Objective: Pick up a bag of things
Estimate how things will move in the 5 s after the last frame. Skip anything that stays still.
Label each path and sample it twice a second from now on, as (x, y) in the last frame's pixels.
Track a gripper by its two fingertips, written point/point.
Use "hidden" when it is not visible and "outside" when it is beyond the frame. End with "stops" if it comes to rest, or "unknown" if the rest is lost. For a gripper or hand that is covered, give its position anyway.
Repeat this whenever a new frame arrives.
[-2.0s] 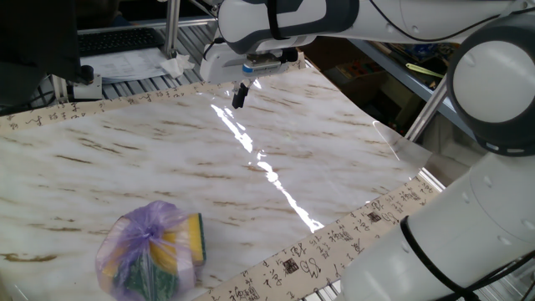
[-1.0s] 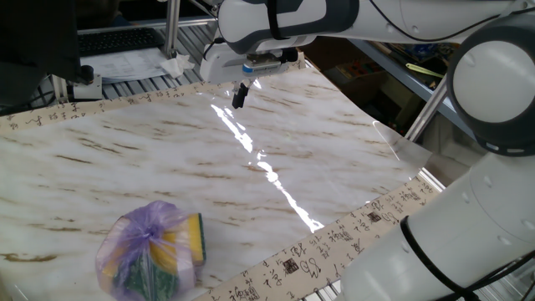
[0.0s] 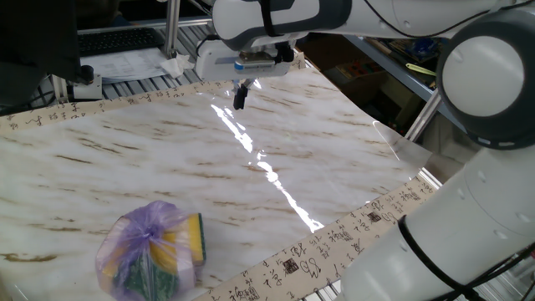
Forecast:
gripper: (239, 108)/(239, 108) (233, 104)/(233, 104) (232, 103)/(232, 103) (231, 103)/(231, 103) (231, 102)/(231, 102) (231, 102)/(231, 102) (229, 102)/(229, 102) (230, 102)/(230, 102) (231, 102)/(231, 102) (230, 102)/(230, 102) (230, 107)/(230, 107)

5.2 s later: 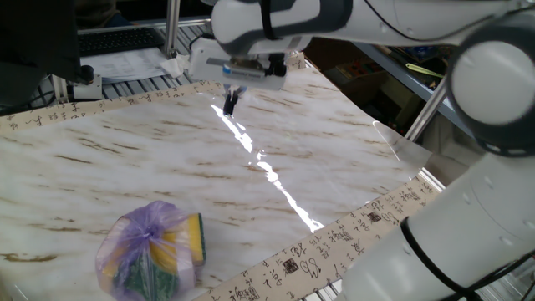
gripper: (228, 115)/(228, 115) (221, 128)/(221, 128) (215, 149)/(215, 149) (210, 165)/(210, 165) (206, 177)/(206, 177) (200, 187)/(200, 187) (197, 199)/(197, 199) (190, 207)/(190, 207) stops

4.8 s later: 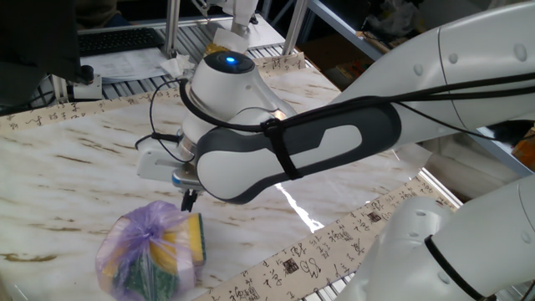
gripper: (187, 209)/(187, 209) (187, 209)/(187, 209) (187, 210)/(187, 210) (179, 213)/(179, 213) (165, 220)/(165, 220) (157, 224)/(157, 224) (154, 224)/(154, 224) (151, 221)/(151, 221) stops

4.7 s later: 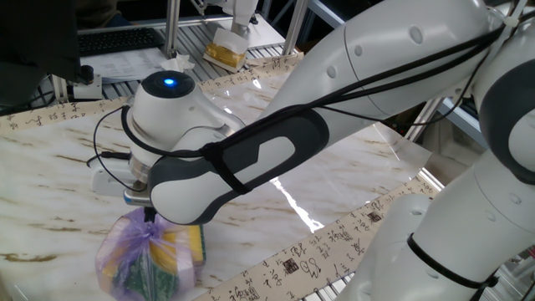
gripper: (151, 219)/(151, 219) (151, 219)/(151, 219) (151, 219)/(151, 219) (172, 220)/(129, 218) (168, 225)/(125, 221) (168, 225)/(125, 223) (169, 227)/(126, 226) (169, 230)/(127, 229) stops

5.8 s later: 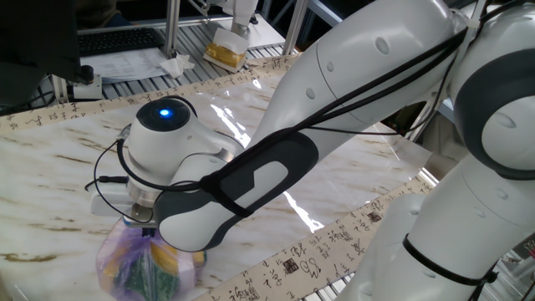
purple plastic bag of sponges: (150, 254) (150, 254) (150, 253) (155, 242) (163, 225) (170, 211) (181, 198) (193, 186) (200, 179) (207, 170) (210, 166)
gripper: (170, 233)/(127, 232) (170, 233)/(127, 232) (152, 231)/(150, 231) (158, 215)/(157, 215) (167, 199)/(166, 199) (178, 184)/(177, 184) (188, 173)/(187, 174) (200, 163)/(199, 163) (209, 155)/(208, 156) (217, 144)/(216, 144) (219, 141)/(218, 141)

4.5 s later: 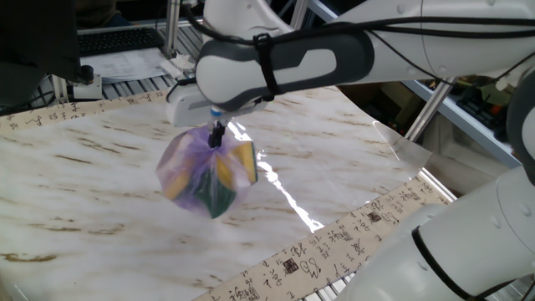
purple plastic bag of sponges: (207, 170) (210, 166) (211, 166) (212, 166) (214, 167) (214, 168) (215, 168) (204, 181) stops
gripper: (215, 146)/(214, 147) (219, 142)/(218, 142) (220, 141)/(219, 141) (222, 140)/(221, 140) (221, 143)/(221, 143) (222, 145)/(221, 145) (223, 145)/(222, 145) (223, 145)/(222, 145) (223, 145)/(222, 145) (238, 140)/(206, 149) (237, 142)/(205, 148)

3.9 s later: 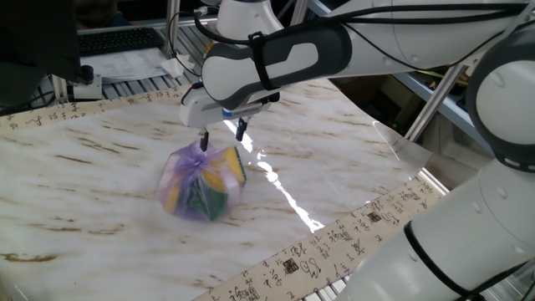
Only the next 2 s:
gripper: (223, 145)/(222, 145) (238, 141)/(206, 149) stops

